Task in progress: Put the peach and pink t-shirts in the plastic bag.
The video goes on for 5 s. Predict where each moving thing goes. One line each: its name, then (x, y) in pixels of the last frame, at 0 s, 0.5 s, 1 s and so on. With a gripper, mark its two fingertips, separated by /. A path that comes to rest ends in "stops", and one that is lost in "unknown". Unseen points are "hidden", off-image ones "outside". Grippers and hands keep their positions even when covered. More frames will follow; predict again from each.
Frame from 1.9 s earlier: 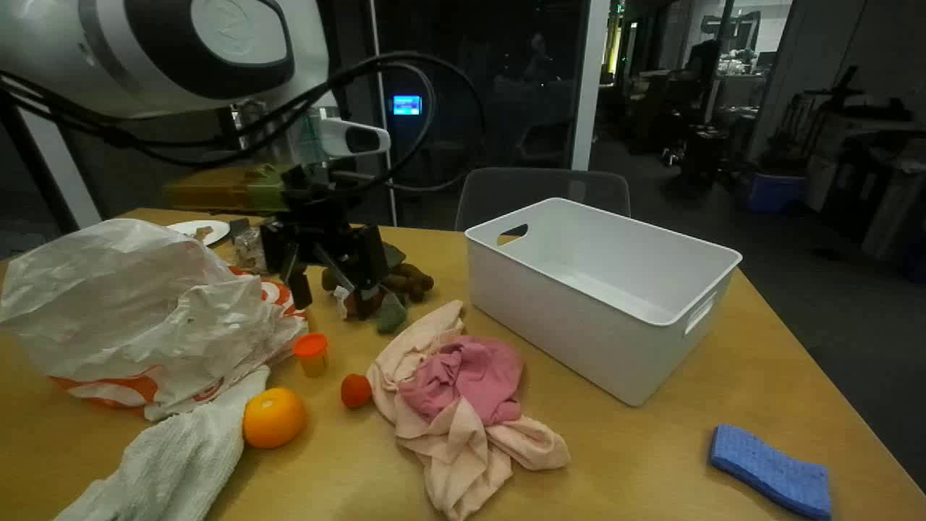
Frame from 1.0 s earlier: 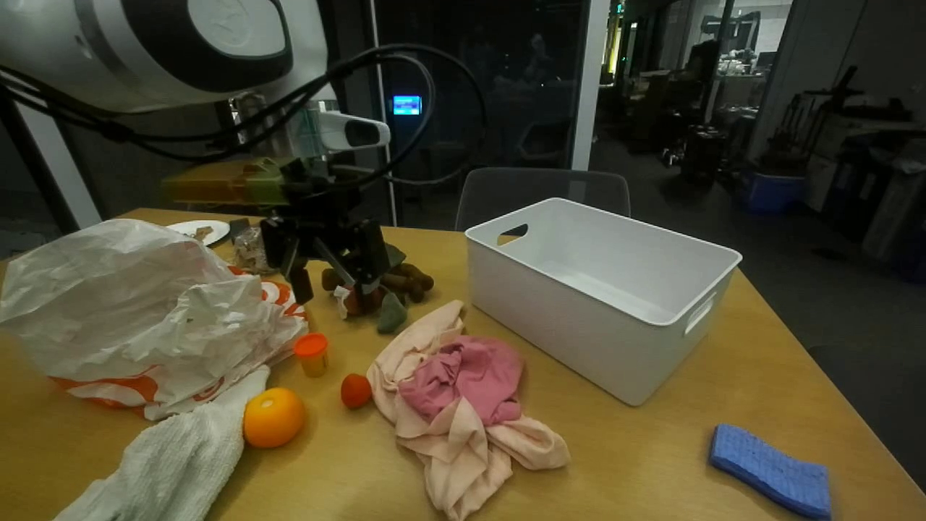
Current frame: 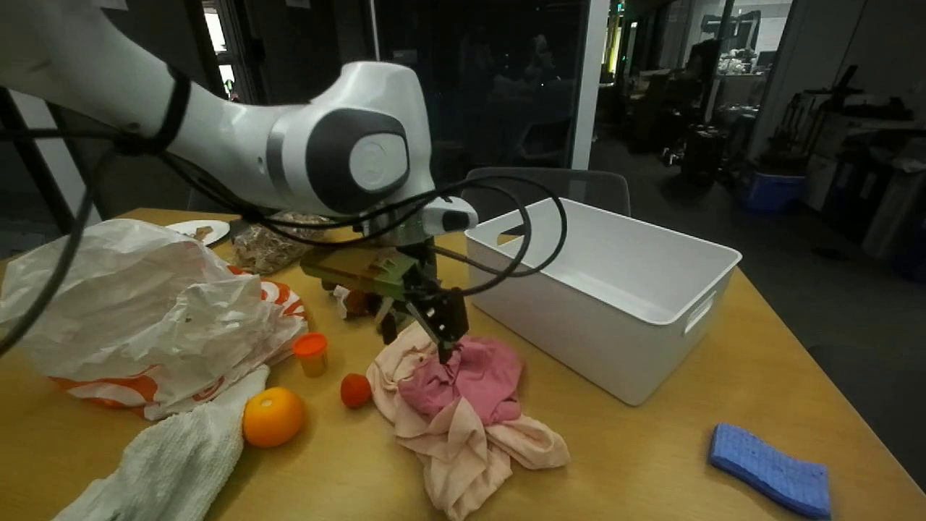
pink t-shirt: (463, 379) (465, 382) (480, 384) (475, 360) (470, 336) (400, 318) (288, 303) (176, 288) (130, 283) (103, 273) (104, 279)
gripper: (446, 362)/(394, 346) (489, 388)/(442, 368) (488, 389)/(462, 376) (481, 379)/(476, 376) (488, 327)/(482, 325) (433, 237)/(426, 235) (290, 186)/(282, 185) (189, 234)/(180, 235) (142, 249)/(133, 252) (107, 240)/(98, 243) (104, 249)/(95, 252)

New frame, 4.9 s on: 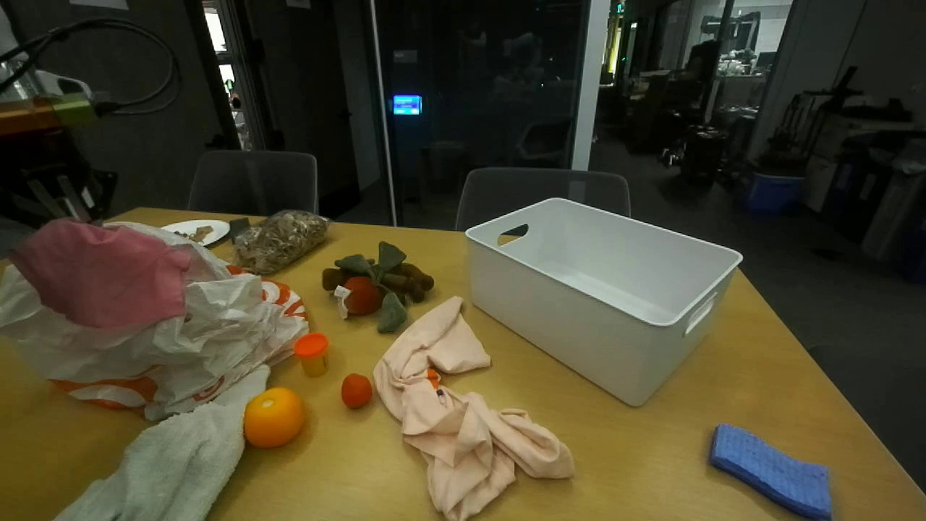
pink t-shirt: (103, 278) (112, 290) (140, 288) (170, 291) (171, 327) (171, 346) stops
gripper: (103, 245)/(94, 248) (103, 268)/(94, 270) (133, 253)/(125, 256) (168, 264)/(161, 266) (179, 316)/(171, 317) (196, 343)/(172, 347) (192, 288)/(133, 294) (223, 187)/(164, 187) (356, 218)/(307, 207) (408, 309)/(366, 293) (454, 353)/(415, 338)

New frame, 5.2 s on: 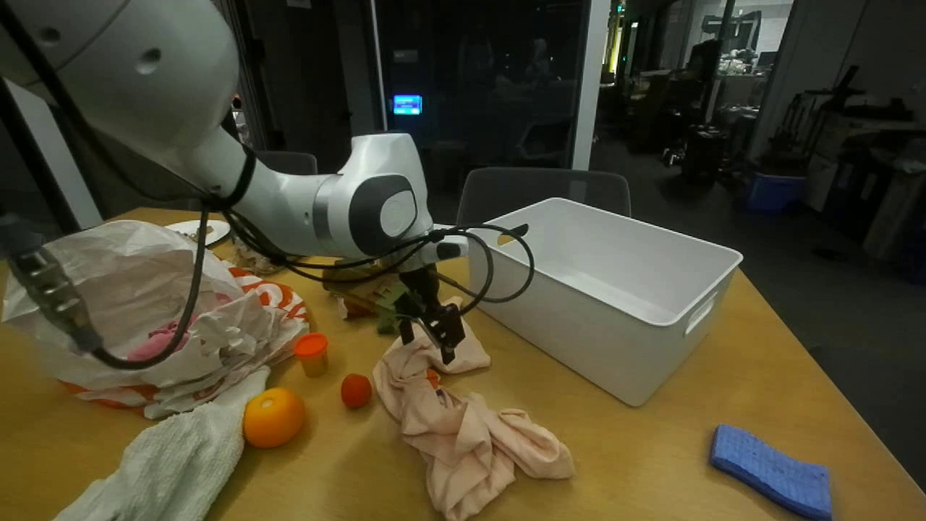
peach t-shirt: (460, 414) (460, 414) (462, 415) (459, 407) (446, 374) (438, 379) (441, 415) (446, 429) stops
gripper: (449, 362)/(411, 346) (449, 365)/(413, 348) (440, 359)/(425, 350) (433, 329)/(430, 328) (419, 272)/(416, 271) (423, 299)/(419, 298) (429, 386)/(426, 384) (471, 427)/(467, 424) (475, 428)/(457, 404) (450, 405)/(423, 366) (452, 419)/(422, 380)

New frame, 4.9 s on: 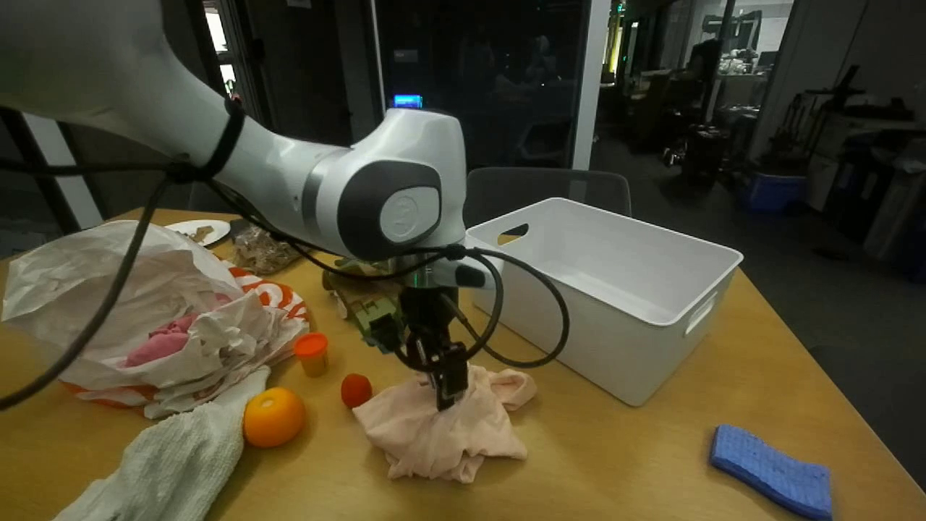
peach t-shirt: (446, 421) (455, 427) (462, 410) (417, 333) (360, 262) (225, 254) (137, 283) (132, 302) (128, 301) (140, 310) (152, 327)
gripper: (445, 409)/(416, 370) (461, 438)/(431, 401) (458, 410)/(446, 395) (437, 345)/(433, 342) (367, 243)/(361, 241) (228, 240)/(221, 239) (126, 276)/(115, 276) (129, 310)/(118, 313) (121, 273)/(111, 277) (145, 287)/(136, 289) (181, 326)/(172, 328)

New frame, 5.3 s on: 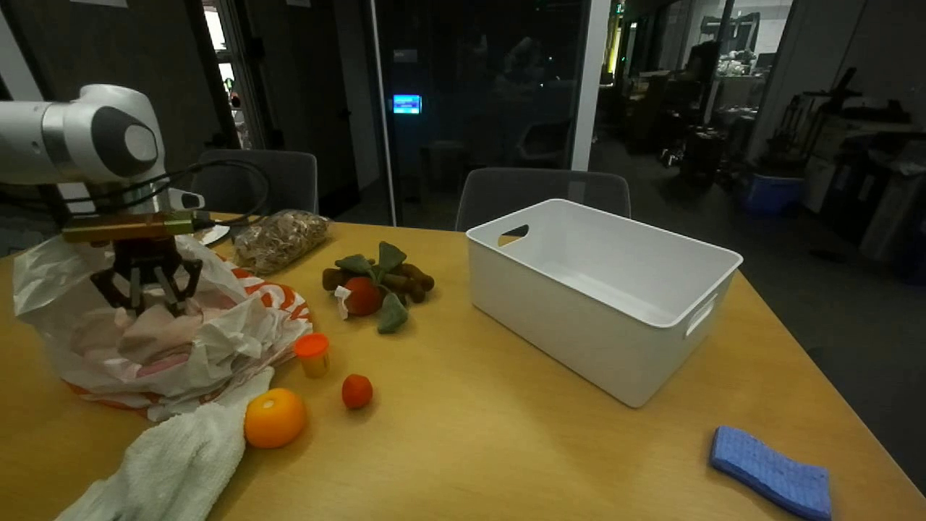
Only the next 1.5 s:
gripper: (179, 323)/(149, 328) (163, 272)/(95, 270) (177, 243)/(113, 238) (209, 238)/(153, 229)

